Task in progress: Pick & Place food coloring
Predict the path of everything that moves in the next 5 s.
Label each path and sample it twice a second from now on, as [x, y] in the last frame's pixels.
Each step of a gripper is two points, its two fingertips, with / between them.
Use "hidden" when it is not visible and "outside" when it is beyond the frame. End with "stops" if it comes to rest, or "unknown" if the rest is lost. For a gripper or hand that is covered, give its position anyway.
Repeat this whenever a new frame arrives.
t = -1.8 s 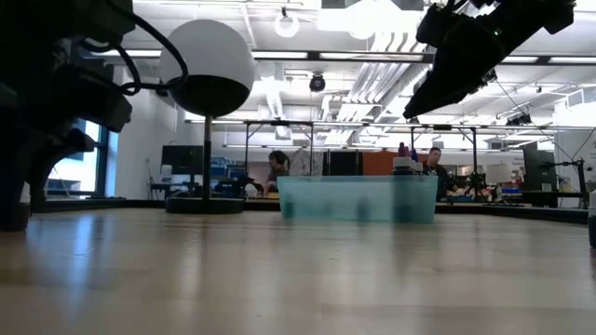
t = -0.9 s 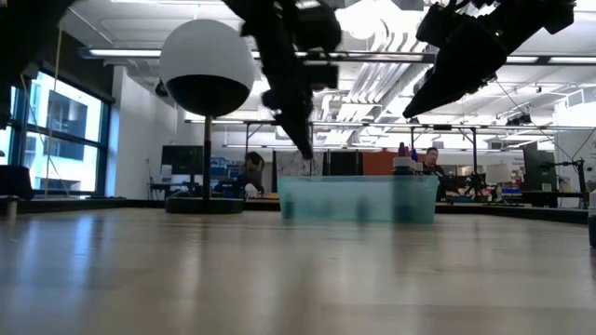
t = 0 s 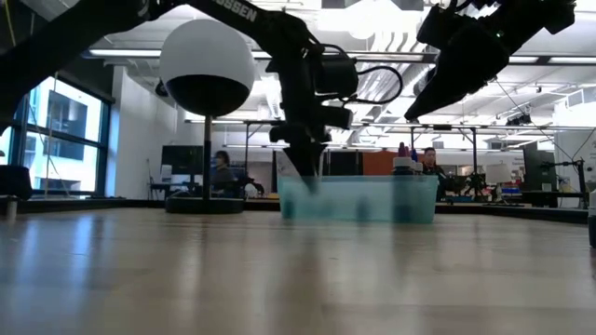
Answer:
small dark food coloring bottle: [310, 182] [306, 195] [306, 197] [304, 205] stops
white-capped food coloring bottle: [593, 221] [593, 221] [593, 221] [593, 221] [593, 221] [593, 221] [593, 221] [593, 221] [593, 221] [486, 170] [378, 119]
robot's left gripper: [313, 184]/[310, 186] [312, 196]/[309, 197] [311, 196]/[308, 197] [312, 196]/[304, 198] [292, 133]/[283, 134] [250, 93]/[239, 76] [195, 144]/[190, 140] [209, 140]/[207, 137] stops
robot's right gripper: [408, 114]/[405, 118] [409, 115]/[406, 119] [409, 115]/[406, 119] [409, 115]/[406, 119] [409, 115]/[406, 119] [429, 107]/[413, 115] [510, 73]/[466, 95] outside/[571, 209] outside/[581, 226] outside [371, 88]/[364, 88]

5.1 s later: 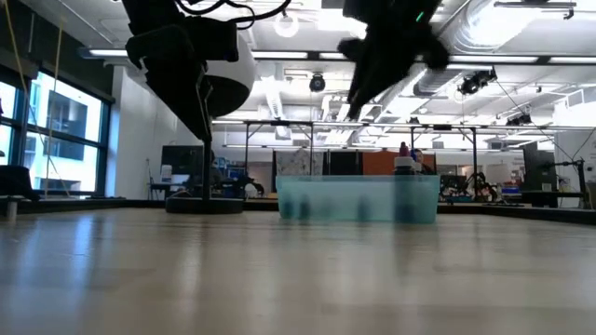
white-capped food coloring bottle: [357, 109] [359, 184] [359, 199] stops
robot's left gripper: [210, 140]/[206, 137] [215, 138]/[211, 135] [217, 137]/[213, 134] [207, 141]/[201, 139] [207, 141]/[203, 139] [199, 157]/[193, 156] stops
robot's right gripper: [357, 104]/[352, 103] [359, 185]/[356, 183] [368, 193]/[362, 190] [365, 151]/[355, 148] [460, 61]/[437, 78] outside/[591, 164] outside/[583, 193] outside/[577, 196] outside outside [377, 115]/[370, 114]

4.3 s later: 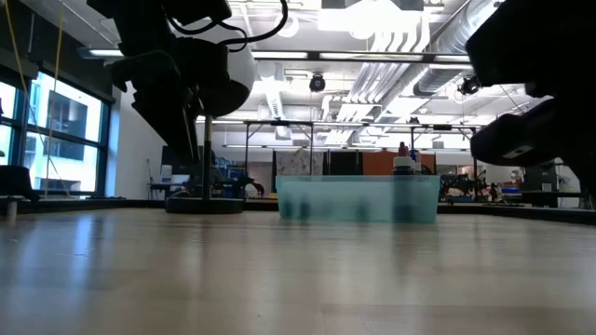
white-capped food coloring bottle: hidden hidden hidden [381, 184] [381, 189] [381, 199] hidden hidden hidden hidden hidden
robot's left gripper: [197, 161]/[192, 160] [197, 161]/[192, 160] [205, 158]/[200, 156] [207, 157]/[202, 155] [207, 157]/[202, 155] [205, 158]/[199, 155] [172, 155]/[163, 149] [43, 133]/[12, 117] outside outside outside
robot's right gripper: outside [445, 129]/[433, 131] [366, 131]/[363, 130] [382, 178]/[378, 177] [382, 181]/[378, 181] [382, 185]/[376, 184] [372, 161]/[363, 160] [343, 119]/[335, 119] [344, 128]/[336, 129] stops

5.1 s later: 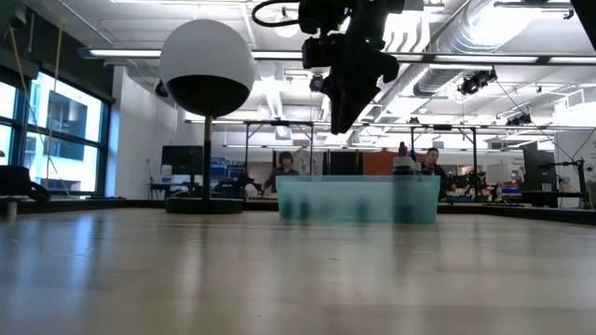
small dark food coloring bottle: hidden hidden hidden hidden [233, 136] [294, 134] [307, 164] [312, 192] [315, 199] stops
robot's left gripper: outside outside outside outside [250, 135]/[249, 135] [301, 129]/[301, 128] [326, 168]/[326, 168] [317, 192]/[316, 194] [307, 178]/[304, 178] [269, 115]/[264, 107] [208, 119]/[207, 114]
robot's right gripper: [342, 132]/[336, 134] [341, 132]/[334, 133] [333, 130]/[328, 131] [374, 132]/[366, 137] [393, 90]/[383, 98] [408, 100]/[397, 110] [418, 138]/[408, 145] [414, 141]/[405, 146] [413, 141]/[405, 146] [432, 105]/[421, 112] [458, 63]/[447, 72]

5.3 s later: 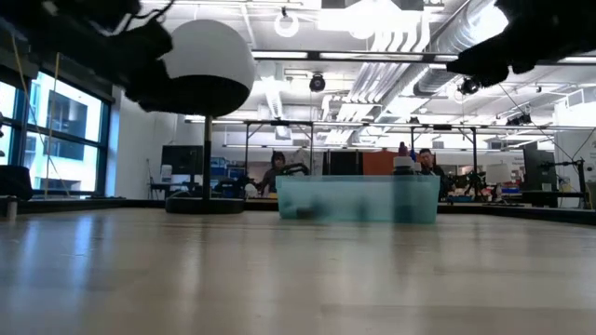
robot's left gripper: [201, 110]/[201, 106] [169, 110]/[169, 104] [165, 103]/[163, 96] stops
robot's right gripper: [457, 56]/[446, 65] [463, 91]/[453, 98] stops

